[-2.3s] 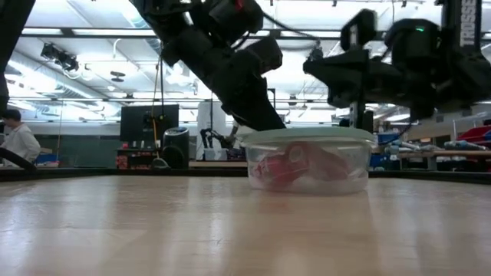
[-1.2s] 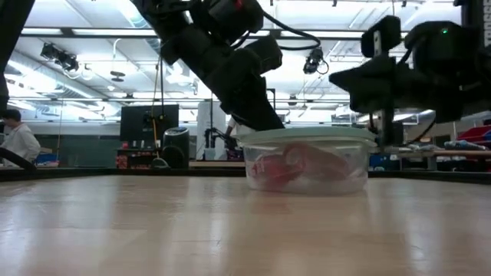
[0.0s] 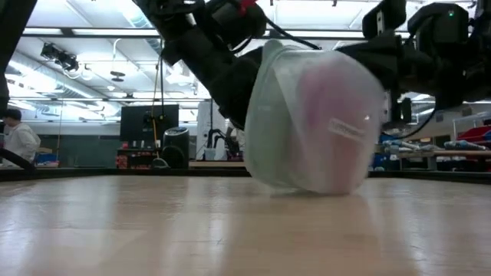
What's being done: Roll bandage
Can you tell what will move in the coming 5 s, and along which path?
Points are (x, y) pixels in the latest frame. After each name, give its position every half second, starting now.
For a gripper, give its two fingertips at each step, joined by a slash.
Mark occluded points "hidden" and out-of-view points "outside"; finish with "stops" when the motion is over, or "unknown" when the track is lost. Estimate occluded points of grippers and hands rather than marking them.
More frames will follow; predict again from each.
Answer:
clear plastic container with green lid: (313, 120) (328, 122) (329, 122) (328, 122) (315, 119) (310, 124) (311, 130) (313, 133) (301, 135) (285, 142) (291, 150)
red rolled bandage: (331, 125) (344, 127) (344, 127) (343, 127) (328, 125) (319, 133) (316, 140) (316, 145) (305, 147) (292, 152) (293, 157)
robot's left gripper: (280, 146)/(281, 144) (287, 129)/(289, 125) (281, 133)/(282, 130) (283, 114)/(283, 108) (291, 102)/(291, 95) (300, 83)/(301, 76) (309, 77)/(312, 72) (317, 99)/(321, 98) (312, 107)/(315, 107) (293, 120)/(296, 122) (289, 125)/(291, 127)
robot's right gripper: (335, 49)/(335, 50) outside (464, 1)/(464, 3) (410, 92)/(411, 94) (369, 128)/(369, 130) (342, 132)/(342, 133) (360, 138)/(361, 139) (365, 129)/(366, 130) (337, 123)/(337, 123) (322, 131)/(322, 132) (326, 113)/(326, 113)

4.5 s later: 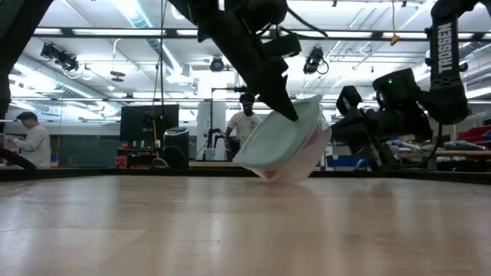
clear plastic container with green lid: (285, 142) (291, 150) (296, 158) (299, 162) (303, 162) stops
red rolled bandage: (292, 152) (293, 157) (295, 161) (297, 163) (302, 163) (306, 163) stops
robot's left gripper: (293, 120)/(296, 122) (289, 125)/(291, 127) (291, 126)/(293, 126) (278, 139)/(280, 137) (277, 148)/(281, 146) (280, 147)/(283, 145) (282, 145)/(285, 143) (279, 148)/(282, 146) (278, 148)/(281, 147) (278, 148)/(282, 147) (281, 144)/(285, 142)
robot's right gripper: (322, 131)/(322, 132) (326, 113)/(326, 113) (317, 91)/(317, 91) (299, 65)/(299, 66) (293, 80)/(293, 81) (309, 56)/(308, 57) (312, 101)/(312, 102) (316, 42)/(316, 43) (322, 59)/(322, 60) (330, 21)/(329, 22) (310, 98)/(310, 98)

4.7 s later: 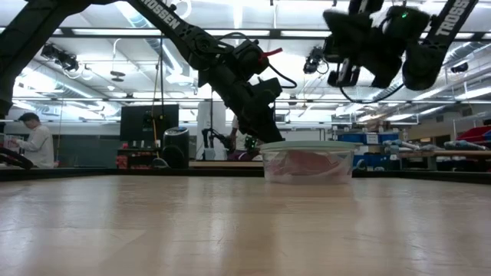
robot's left gripper: (278, 148)/(282, 146) (279, 148)/(282, 146) (291, 126)/(293, 122) (303, 50)/(304, 42) (299, 30)/(302, 15) outside outside (201, 10)/outside (149, 55)/(135, 39) (151, 77)/(143, 65) (154, 65)/(145, 51)
robot's right gripper: (327, 13)/(327, 14) (308, 76)/(308, 77) (330, 4)/(330, 5) outside outside outside outside outside outside (407, 36)/(406, 37) (407, 44)/(406, 45)

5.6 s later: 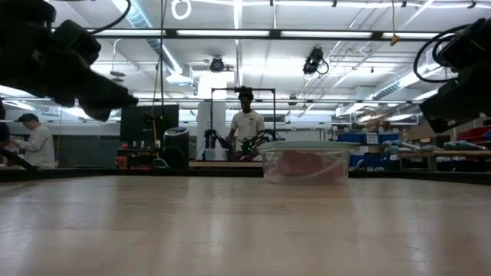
robot's left gripper: (136, 107)/(126, 99) (129, 43)/(118, 26) (122, 24)/(109, 4) (123, 23)/(113, 5) stops
robot's right gripper: (424, 112)/(423, 112) (423, 77)/(422, 78) (403, 53)/(402, 54) (379, 73)/(379, 74) stops

